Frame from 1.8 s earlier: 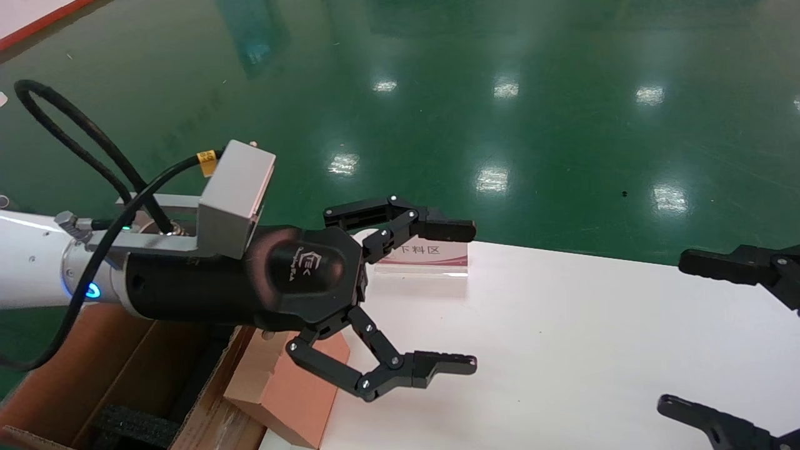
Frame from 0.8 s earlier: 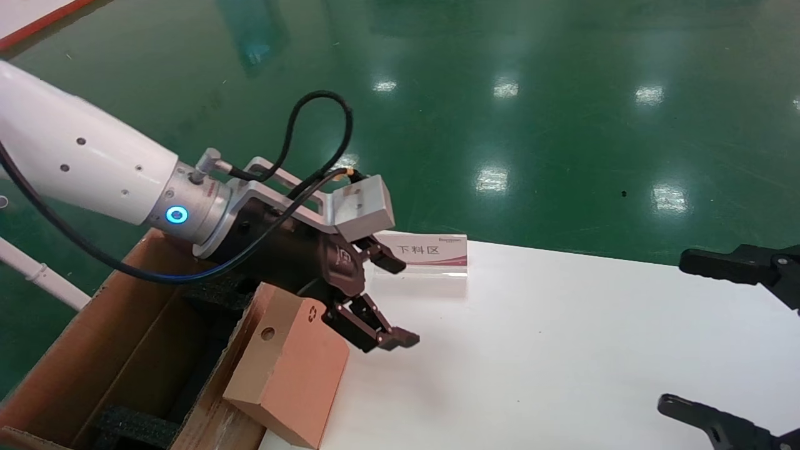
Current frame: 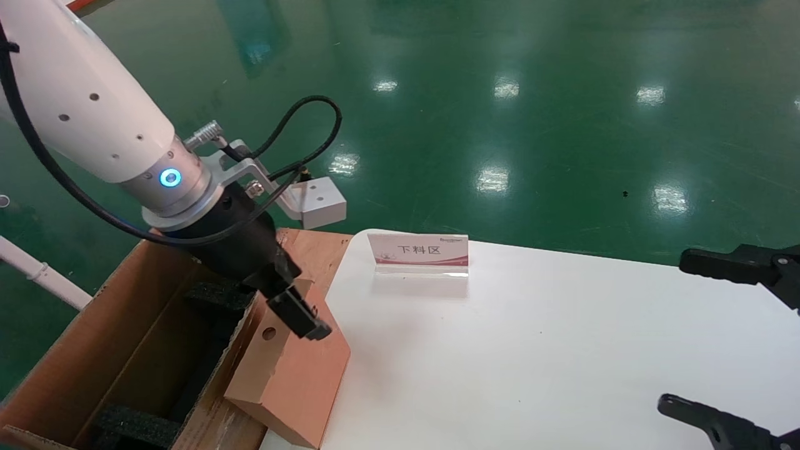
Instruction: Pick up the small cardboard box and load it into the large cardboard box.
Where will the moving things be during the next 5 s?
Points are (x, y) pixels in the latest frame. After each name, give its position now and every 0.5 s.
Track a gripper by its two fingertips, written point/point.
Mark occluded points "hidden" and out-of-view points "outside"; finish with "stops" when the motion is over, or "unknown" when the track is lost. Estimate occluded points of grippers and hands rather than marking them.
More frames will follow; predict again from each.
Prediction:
small cardboard box: (289, 363) (289, 363) (289, 363) (295, 348) (299, 337) (299, 337) (298, 337) (296, 337) (294, 338) (291, 339) (295, 319)
robot's left gripper: (332, 339)/(316, 289) (280, 369)/(260, 318) (273, 383)/(250, 335) (291, 366)/(267, 321) (293, 339)/(267, 298) (302, 313)/(274, 275) (307, 323)/(279, 286) (306, 341)/(279, 303) (305, 341)/(279, 304) (304, 337)/(283, 309) (305, 323)/(294, 309)
robot's right gripper: (667, 410)/(681, 259) (667, 410)/(681, 259) (667, 410)/(681, 259) (667, 410)/(681, 259) (667, 410)/(681, 259) (667, 410)/(681, 259) (667, 410)/(681, 259) (667, 410)/(681, 259) (666, 409)/(681, 259) (658, 394)/(671, 266) (643, 361)/(653, 285)

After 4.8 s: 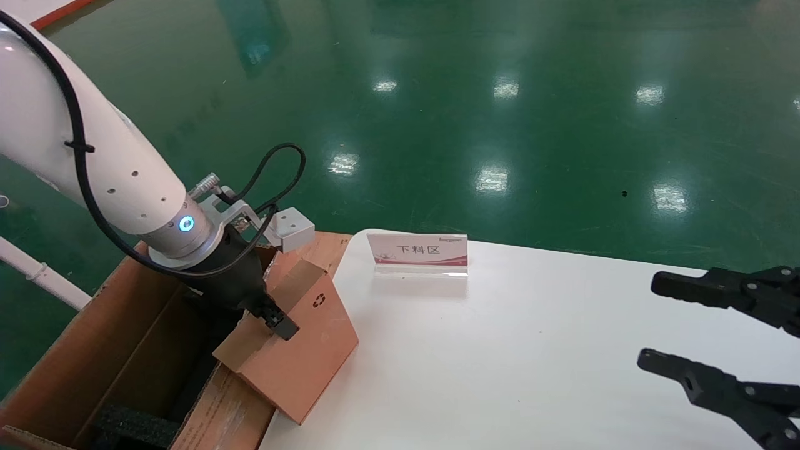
small cardboard box: (289, 340) (309, 277) (245, 185) (124, 242) (108, 305) (114, 324) (115, 331) (112, 328) (116, 330) (123, 339) (137, 351)
robot's left gripper: (302, 332)/(288, 313) (315, 269)/(305, 257) (245, 173)/(234, 161) (140, 236)/(129, 224) (125, 286)/(114, 277) (133, 306)/(122, 298) (126, 311)/(115, 303) (122, 307)/(111, 299) (124, 309)/(113, 301) (132, 319)/(124, 313) (128, 333)/(120, 328)
robot's right gripper: (647, 373)/(659, 277) (639, 337)/(643, 303) (639, 323)/(640, 315) (639, 323)/(640, 315) (639, 333)/(642, 306) (645, 366)/(655, 282) (660, 398)/(673, 264) (667, 410)/(681, 259) stops

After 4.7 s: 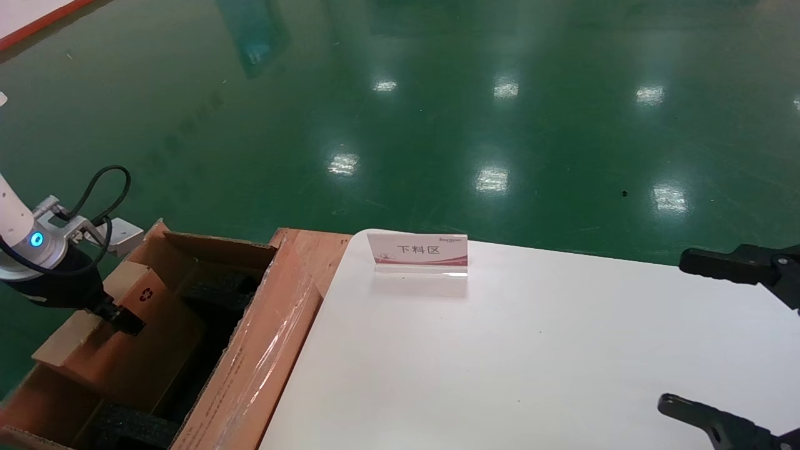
small cardboard box: (125, 342) (143, 355) (161, 367) (179, 379) stops
robot's left gripper: (133, 324)/(125, 319) (127, 335)/(119, 330) (129, 337)/(115, 328) (151, 326)/(126, 308) (218, 261)/(189, 235) (283, 254)/(259, 220) (374, 291)/(359, 245) (447, 331)/(440, 266) (482, 360)/(482, 266) (465, 365)/(468, 250) (464, 365)/(467, 250)

